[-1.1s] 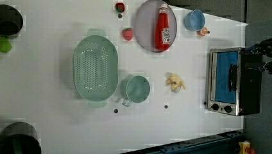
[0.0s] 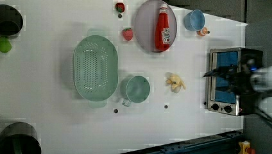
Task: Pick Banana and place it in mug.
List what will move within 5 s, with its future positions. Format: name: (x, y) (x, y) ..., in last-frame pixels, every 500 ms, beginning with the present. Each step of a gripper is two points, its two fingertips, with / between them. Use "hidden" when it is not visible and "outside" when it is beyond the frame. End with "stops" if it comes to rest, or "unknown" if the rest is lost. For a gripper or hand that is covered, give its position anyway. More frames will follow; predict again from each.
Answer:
peeled toy banana: (176, 83) (176, 83) (176, 82) (179, 81) (182, 80) (200, 78) (216, 77) (187, 80) (158, 84) (134, 87) (134, 87)
black robot gripper: (203, 76)/(216, 88) (182, 79)/(195, 87) (173, 75)/(185, 81) (177, 76)/(185, 81) (181, 78)/(184, 80) (198, 77)/(202, 82) (215, 77)/(223, 85) (189, 80)/(198, 90) (162, 83)/(174, 95) (144, 85)/(158, 98) (175, 80)/(190, 96)

